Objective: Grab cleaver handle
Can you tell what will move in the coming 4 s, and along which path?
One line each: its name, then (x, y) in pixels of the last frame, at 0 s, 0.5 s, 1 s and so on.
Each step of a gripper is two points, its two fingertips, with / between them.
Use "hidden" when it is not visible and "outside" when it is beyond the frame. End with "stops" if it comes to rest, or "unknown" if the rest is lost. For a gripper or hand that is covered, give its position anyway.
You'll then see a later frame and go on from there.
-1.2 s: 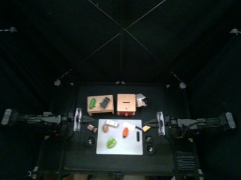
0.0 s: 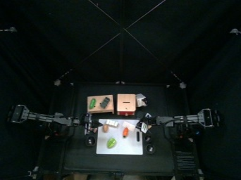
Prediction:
orange toy carrot: (125, 132) (125, 132) (125, 132) (125, 132) (123, 134) (117, 139) stops
robot's right gripper: (136, 125)/(136, 125) (136, 129)/(138, 124) (136, 131)/(138, 126) (137, 130)/(138, 127) stops

